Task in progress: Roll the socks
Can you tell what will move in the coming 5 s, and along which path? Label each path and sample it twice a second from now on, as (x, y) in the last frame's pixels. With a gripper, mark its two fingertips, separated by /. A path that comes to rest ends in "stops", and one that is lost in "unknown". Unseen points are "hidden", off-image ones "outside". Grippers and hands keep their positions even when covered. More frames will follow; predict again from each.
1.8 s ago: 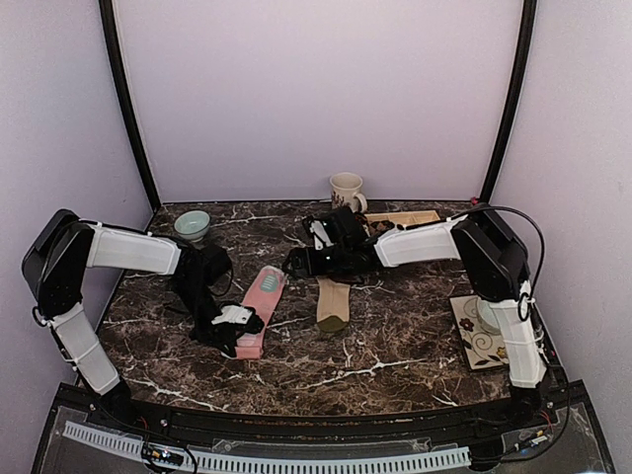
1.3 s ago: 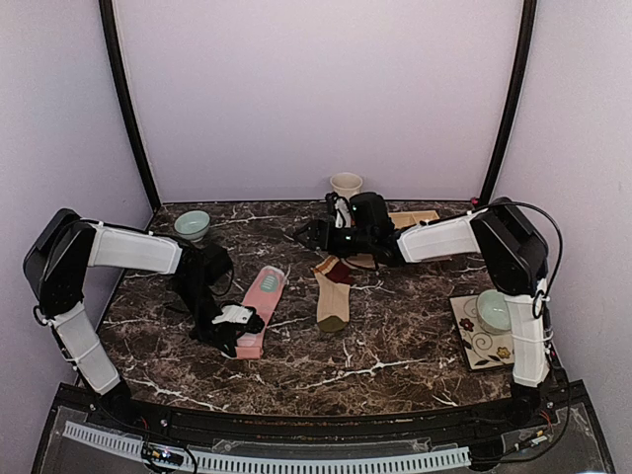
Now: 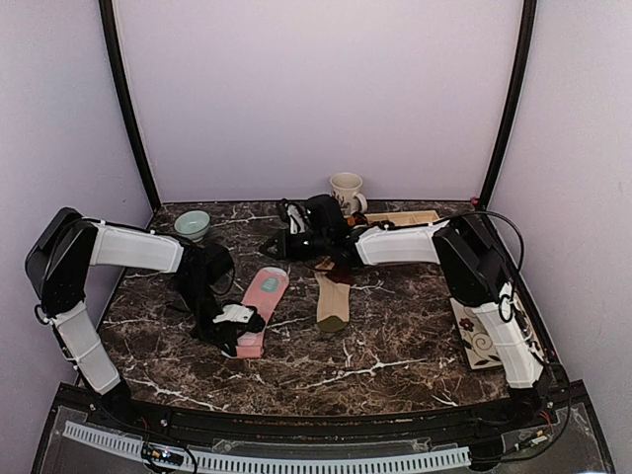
robot's left gripper: (235, 352)/(234, 354) (236, 352)/(235, 354) (240, 352)/(239, 354) (244, 350)/(243, 351) (243, 350)/(243, 351) (243, 350)/(243, 351) (243, 349)/(240, 352) (221, 317)/(217, 330) (225, 326)/(218, 349) (237, 333)/(229, 353) (242, 333)/(239, 342)
robot's right gripper: (260, 251)/(261, 251) (265, 281)/(270, 281) (327, 210)/(359, 215) (300, 309)/(328, 276) (261, 357)/(265, 322) (253, 360)/(253, 339) (249, 351)/(249, 348) (249, 351)/(249, 348) (246, 343)/(246, 342) (247, 339)/(248, 339) (248, 338)/(251, 336)

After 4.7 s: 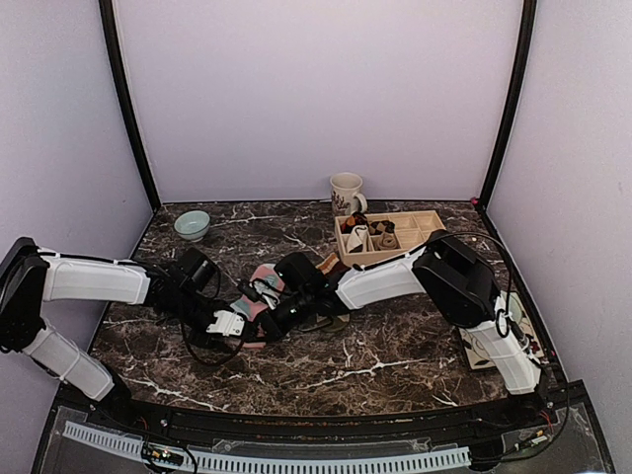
pink sock with teal patches: (257, 307) (259, 305) (260, 307) (255, 318) (252, 320) (252, 320) (250, 317) (248, 313) (247, 310) (249, 313) (251, 319)
robot's left gripper: (239, 332)/(232, 351) (244, 333)/(243, 336) (244, 341)/(242, 344) (239, 353)/(238, 355) (237, 354)/(235, 356) (238, 346)/(232, 355) (213, 318)/(209, 337) (238, 327)/(230, 349) (240, 341)/(238, 347) (248, 343)/(246, 348) (245, 348)/(243, 352)
robot's right gripper: (247, 339)/(249, 338) (254, 334)/(259, 332) (281, 334)/(297, 313) (249, 363)/(254, 337) (248, 362)/(249, 348) (246, 360)/(247, 354) (249, 353)/(250, 349) (249, 350)/(251, 348) (248, 351)/(254, 344) (274, 325)/(296, 310) (319, 271)/(349, 255)

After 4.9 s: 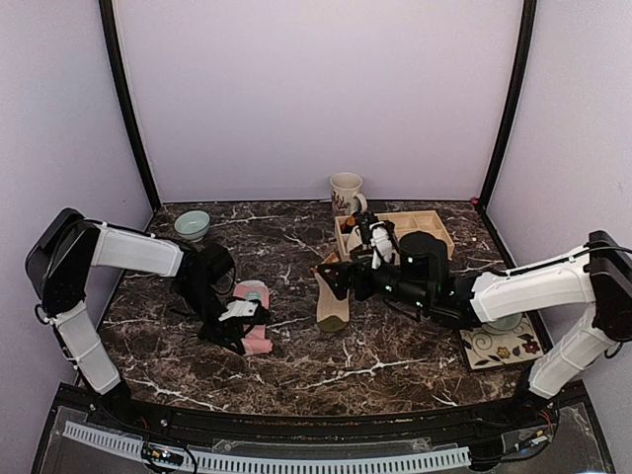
pink sock with teal patches: (251, 319) (250, 319) (249, 319) (248, 319) (247, 319) (244, 318) (240, 314) (234, 313) (229, 316) (222, 319) (233, 308)
robot's left gripper: (245, 348)/(243, 352) (243, 348)/(242, 351) (243, 348)/(241, 351) (241, 349)/(240, 352) (241, 350)/(240, 353) (238, 349)/(236, 354) (220, 314)/(218, 328) (211, 326)/(207, 346) (209, 315)/(209, 336) (203, 321)/(205, 346) (221, 315)/(218, 342)
robot's right gripper: (318, 268)/(350, 255) (279, 340)/(286, 317) (259, 362)/(260, 346) (255, 357)/(256, 339) (250, 353)/(251, 338) (247, 350)/(247, 340) (241, 346)/(241, 341) (240, 339)/(241, 337) (238, 336)/(238, 334) (233, 345)/(233, 344) (247, 325)/(248, 324)

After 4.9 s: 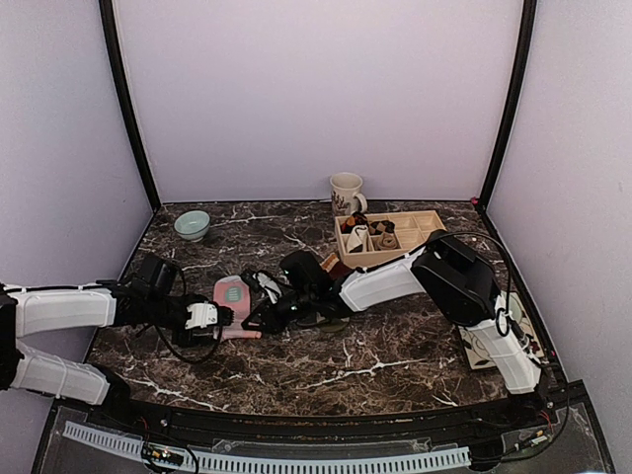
pink sock with teal patches: (232, 308) (236, 306) (237, 306) (238, 305) (240, 309) (244, 314) (250, 319) (256, 324) (255, 324) (252, 325) (249, 325)
robot's left gripper: (219, 315)/(218, 341) (233, 326)/(227, 351) (237, 315)/(233, 336) (238, 322)/(235, 336) (240, 330)/(239, 333) (236, 344)/(235, 346) (235, 348)/(234, 351) (246, 350)/(245, 352) (245, 347)/(244, 349) stops
robot's right gripper: (247, 325)/(248, 325) (247, 323)/(248, 323) (246, 324)/(247, 323) (246, 324)/(248, 324) (257, 323)/(261, 323) (246, 295)/(252, 296) (248, 304)/(254, 304) (283, 308)/(293, 303) (276, 353)/(282, 328) (252, 362)/(251, 337) (249, 353)/(249, 343)

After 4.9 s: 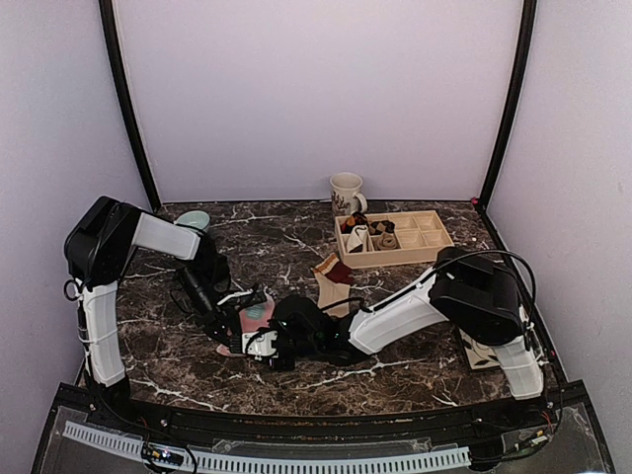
robot's left gripper: (242, 348)/(239, 350) (225, 330)/(223, 337) (213, 317)/(212, 328) (230, 324)/(227, 342) (240, 325)/(240, 328) (244, 329)/(243, 331) (243, 330)/(242, 333) (244, 334)/(244, 336) stops
robot's right gripper: (249, 354)/(249, 342) (245, 348)/(245, 344) (246, 341)/(247, 339) (248, 338)/(249, 336) (250, 338)/(257, 329) (275, 314)/(303, 290) (302, 293)/(334, 266) (260, 350)/(263, 327) (253, 353)/(252, 333) (251, 352)/(250, 330) (249, 350)/(250, 327)

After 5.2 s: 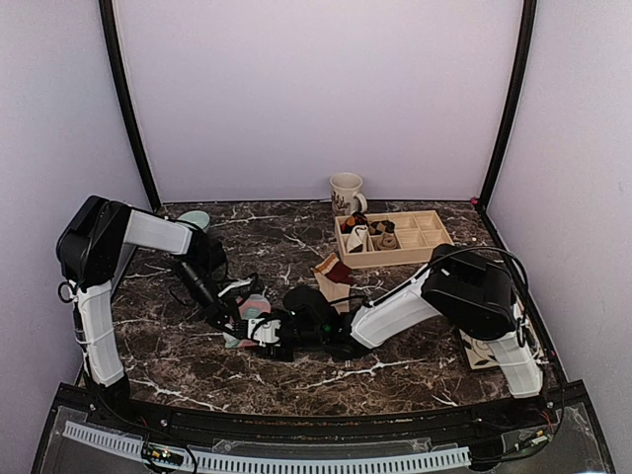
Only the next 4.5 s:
pink sock with teal patches: (250, 322) (244, 321) (231, 317) (226, 323) (236, 327) (251, 310) (255, 310) (260, 310) (263, 313) (263, 324)
tan sock with olive toe: (333, 293) (333, 293) (333, 293) (333, 293) (333, 293) (333, 293) (336, 292) (338, 292) (341, 292) (346, 295)
robot's left gripper: (242, 337)/(242, 339) (236, 331)/(232, 342) (204, 311)/(204, 328) (198, 318)/(199, 337) (210, 315)/(208, 339) (233, 310)/(227, 337) (245, 308)/(238, 331) (253, 305)/(248, 320) (256, 313)/(250, 326) (257, 324)/(252, 333)
robot's right gripper: (248, 346)/(249, 327) (246, 339)/(246, 333) (235, 330)/(237, 325) (227, 335)/(229, 331) (243, 335)/(246, 334) (253, 316)/(257, 316) (253, 315)/(256, 315) (258, 309)/(269, 311) (288, 301)/(311, 306) (299, 255)/(335, 245)

